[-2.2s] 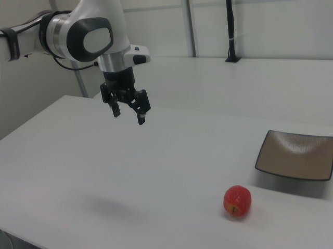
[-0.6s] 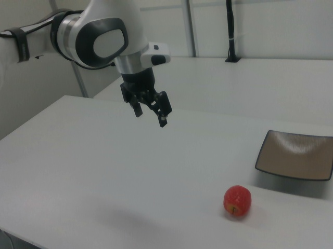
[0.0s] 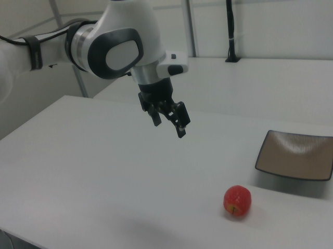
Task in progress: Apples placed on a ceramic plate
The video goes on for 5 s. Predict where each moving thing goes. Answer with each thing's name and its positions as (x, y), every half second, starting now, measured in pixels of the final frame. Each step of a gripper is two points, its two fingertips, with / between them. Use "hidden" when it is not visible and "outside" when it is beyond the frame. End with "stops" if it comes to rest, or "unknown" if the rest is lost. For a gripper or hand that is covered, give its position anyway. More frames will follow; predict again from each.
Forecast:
red apple: (237, 201) (237, 201) (237, 201) (237, 201) (237, 201) (237, 201) (237, 201) (239, 196) (242, 187) (246, 176) (255, 159)
gripper: (182, 136)/(160, 125) (194, 150)/(171, 140) (219, 161)/(194, 154) (233, 167)/(204, 167) (245, 171)/(216, 172) (248, 183)/(221, 179) (251, 192)/(224, 187) (251, 196)/(226, 192) (249, 194)/(232, 190) (254, 175)/(238, 170) (264, 157)/(247, 150)

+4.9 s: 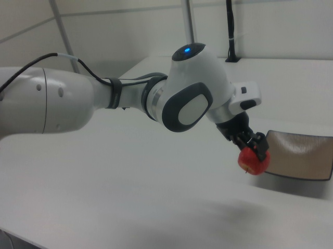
red apple: (254, 160) (266, 151) (279, 143) (289, 142) (294, 149) (298, 154) (295, 151) (295, 154) (294, 155) stops
gripper: (263, 158)/(246, 151) (271, 149)/(255, 140) (291, 139)/(278, 127) (288, 145)/(276, 133) (289, 150)/(271, 133) (291, 146)/(272, 130) (262, 159)/(240, 147) (226, 171)/(202, 162) (183, 151)/(159, 144) (160, 134)/(136, 127) (155, 137)/(132, 130)

